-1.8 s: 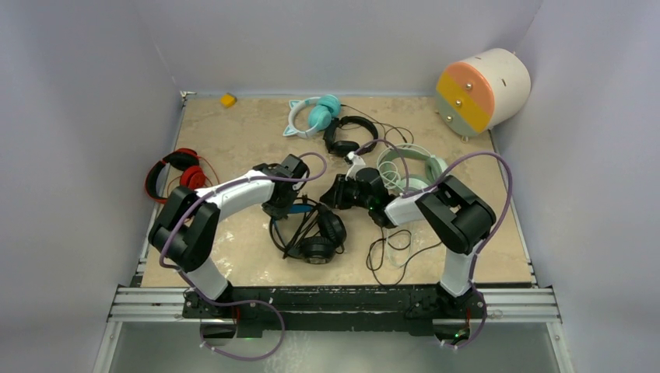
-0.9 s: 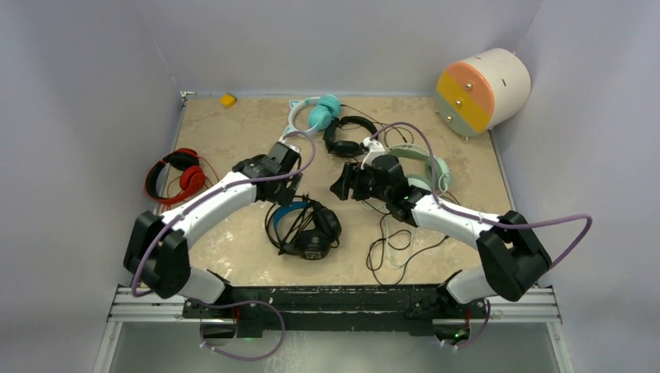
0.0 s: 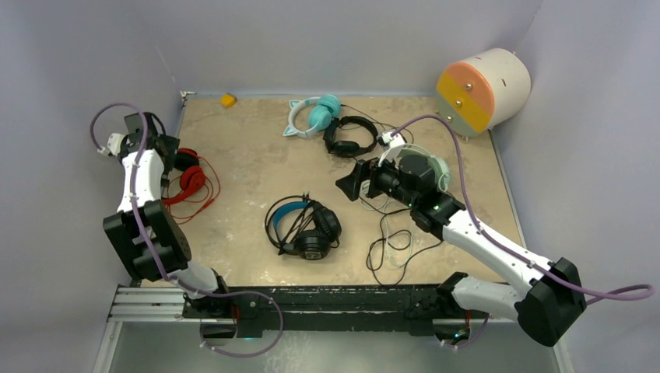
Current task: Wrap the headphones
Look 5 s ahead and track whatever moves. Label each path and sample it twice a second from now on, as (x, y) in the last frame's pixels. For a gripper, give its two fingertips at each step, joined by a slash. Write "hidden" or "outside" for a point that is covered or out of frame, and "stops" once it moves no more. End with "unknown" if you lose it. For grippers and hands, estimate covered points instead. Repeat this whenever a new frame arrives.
red headphones: (178, 176) (178, 176) (178, 176) (223, 158) (269, 147) (302, 151) (335, 155) (345, 157) stops
black and blue headset: (303, 228) (303, 228) (303, 228) (303, 228) (303, 228) (303, 228) (303, 228) (303, 228) (303, 228) (272, 234) (223, 242)
small black headphones: (351, 136) (351, 136) (351, 136) (351, 136) (354, 134) (362, 128) (371, 122) stops
robot's left gripper: (167, 179)/(174, 151) (171, 202)/(166, 178) (178, 218)/(171, 198) (190, 196)/(189, 194) (288, 177)/(288, 175) (324, 170)/(335, 155) (309, 176)/(330, 164) (347, 210)/(363, 208) (363, 224)/(364, 224) (316, 235)/(317, 235) (243, 224)/(244, 223)
robot's right gripper: (337, 181)/(360, 172) (338, 183)/(361, 172) (340, 185)/(362, 174) (342, 184)/(364, 172) (347, 182)/(370, 171) (349, 178)/(374, 172) (357, 186)/(382, 181) (382, 186)/(406, 183) (400, 180)/(424, 179) (393, 180)/(416, 178) (386, 179)/(409, 178)

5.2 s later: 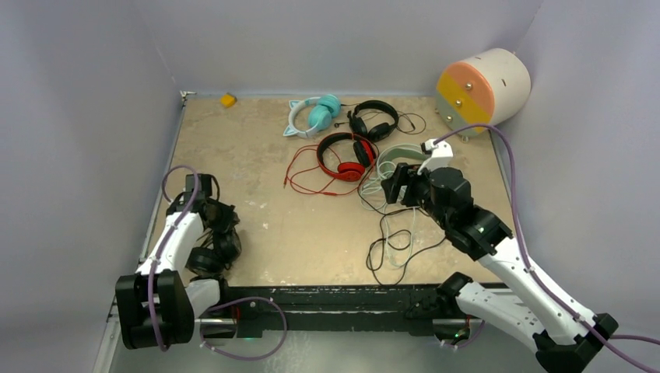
red headphones: (345, 157) (345, 157) (345, 157) (345, 157) (341, 167) (337, 177) (334, 214) (334, 225) (335, 224) (335, 220) (326, 219)
black and blue headset: (209, 245) (207, 245) (204, 245) (204, 245) (198, 247) (193, 250) stops
robot's left gripper: (236, 222)/(237, 221) (259, 207)/(269, 200) (279, 221)/(289, 216) (261, 242)/(269, 236) (233, 239)/(238, 230) (242, 208)/(249, 201) (274, 207)/(286, 200) (267, 215)/(290, 202) (291, 248)/(314, 235) (304, 240)/(317, 232) (288, 215)/(293, 214)
robot's right gripper: (383, 181)/(406, 179) (343, 192)/(367, 186) (322, 154)/(342, 148) (319, 154)/(336, 147) (316, 165)/(332, 157) (320, 174)/(320, 174) (310, 237)/(316, 230) (325, 225)/(335, 215) (345, 209)/(358, 201) (353, 210)/(365, 204) (352, 212)/(364, 205)

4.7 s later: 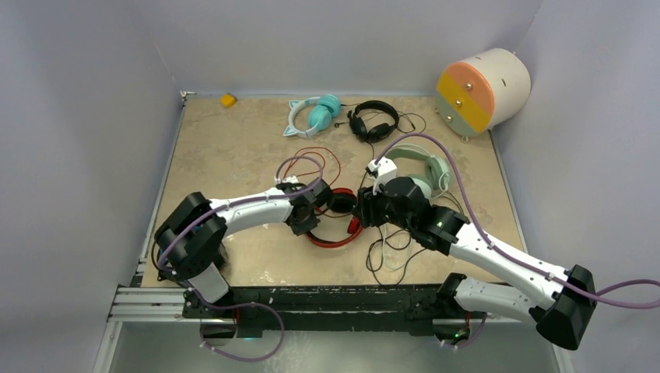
red headphones: (334, 217) (318, 220) (320, 223) (322, 223) (326, 215) (307, 186) (299, 158) (292, 133) (296, 131) (299, 129) (315, 153)
robot's left gripper: (303, 230)/(307, 228) (285, 220)/(291, 220) (287, 223)/(303, 224) (287, 234)/(311, 230) (295, 229)/(297, 229) (268, 193)/(270, 192) (261, 169)/(264, 169) (253, 137)/(256, 136) (255, 130)/(257, 129) (262, 133)/(265, 132) (299, 163)/(301, 162)
robot's right gripper: (353, 210)/(365, 204) (348, 215)/(360, 208) (343, 219)/(358, 210) (343, 215)/(357, 206) (348, 214)/(362, 205) (355, 209)/(369, 200) (353, 211)/(372, 197) (336, 208)/(356, 191) (325, 211)/(340, 191) (308, 195)/(316, 182) (309, 188)/(309, 188)

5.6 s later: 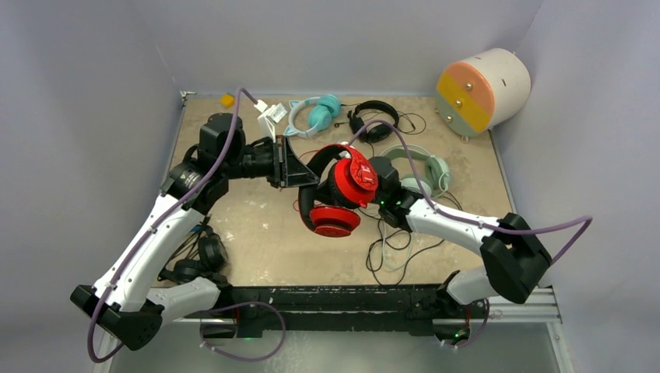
red headphones: (337, 191) (328, 203) (319, 212) (307, 189) (293, 166) (281, 148) (268, 126) (265, 122) (261, 112) (255, 99) (253, 92)
robot's left gripper: (319, 180)/(320, 180) (307, 199)/(308, 200) (287, 193)/(289, 194) (263, 178)/(266, 178) (257, 174)/(259, 173) (256, 169)/(258, 167) (249, 151)/(250, 150) (242, 148)/(243, 147) (234, 134)/(236, 133) (228, 118)/(229, 116) (226, 112)/(227, 110)
robot's right gripper: (309, 193)/(309, 193) (332, 182)/(332, 182) (353, 182)/(353, 182) (354, 192)/(357, 191) (348, 205)/(350, 204) (343, 212)/(344, 211) (336, 228)/(349, 218) (337, 218)/(348, 203) (328, 191)/(345, 183) (308, 182)/(326, 172) (291, 177)/(303, 163)

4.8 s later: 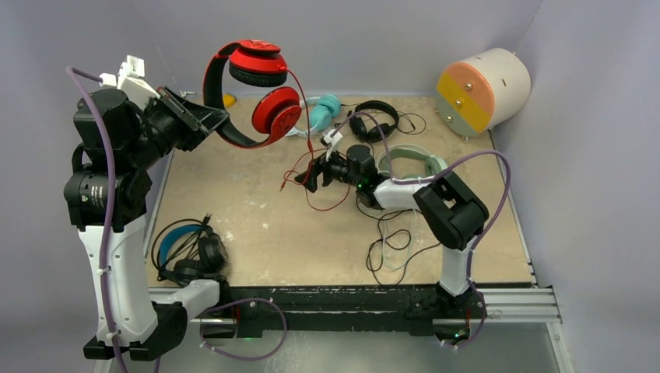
red headphones: (253, 94) (254, 90) (255, 86) (250, 106) (255, 121) (271, 137) (292, 154) (312, 165) (323, 154) (309, 115) (292, 99)
robot's left gripper: (225, 113)/(227, 112) (228, 110)/(229, 109) (228, 107)/(230, 105) (222, 126)/(224, 124) (225, 139)/(226, 137) (254, 153)/(256, 152) (269, 178)/(271, 177) (289, 179)/(290, 178) (303, 169)/(304, 168) (284, 145)/(285, 143) (272, 129)/(273, 127)
robot's right gripper: (295, 177)/(310, 163) (286, 182)/(292, 169) (301, 187)/(301, 187) (338, 192)/(338, 192) (323, 208)/(323, 208) (292, 175)/(292, 175) (276, 149)/(276, 149) (262, 159)/(262, 159) (257, 169)/(257, 169) (277, 198)/(277, 198) (315, 228)/(315, 228)

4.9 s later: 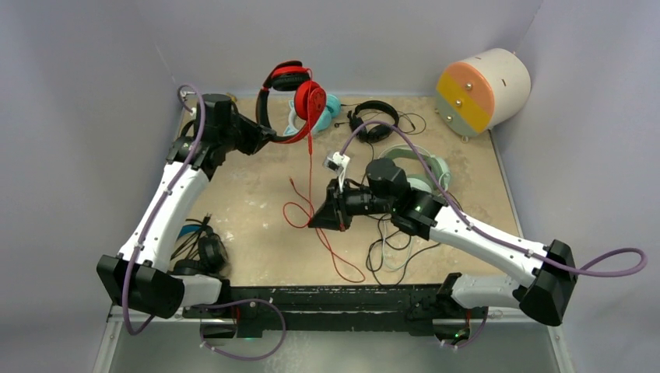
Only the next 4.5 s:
red headphones: (292, 102) (293, 95) (295, 96) (298, 115) (300, 176) (313, 223) (317, 219) (309, 192) (307, 176) (309, 179)
robot's left gripper: (273, 134)/(274, 132) (282, 128)/(283, 126) (286, 129)/(287, 128) (277, 126)/(278, 125) (278, 166)/(279, 167) (292, 209)/(294, 210) (281, 202)/(283, 203) (269, 186)/(272, 185) (270, 180)/(273, 179) (274, 181)/(276, 180)
robot's right gripper: (308, 222)/(308, 222) (338, 217)/(338, 217) (339, 221)/(339, 221) (366, 208)/(366, 208) (368, 191)/(368, 191) (365, 149)/(365, 149) (356, 143)/(356, 143) (333, 171)/(333, 171) (340, 169)/(340, 169) (346, 141)/(346, 141)

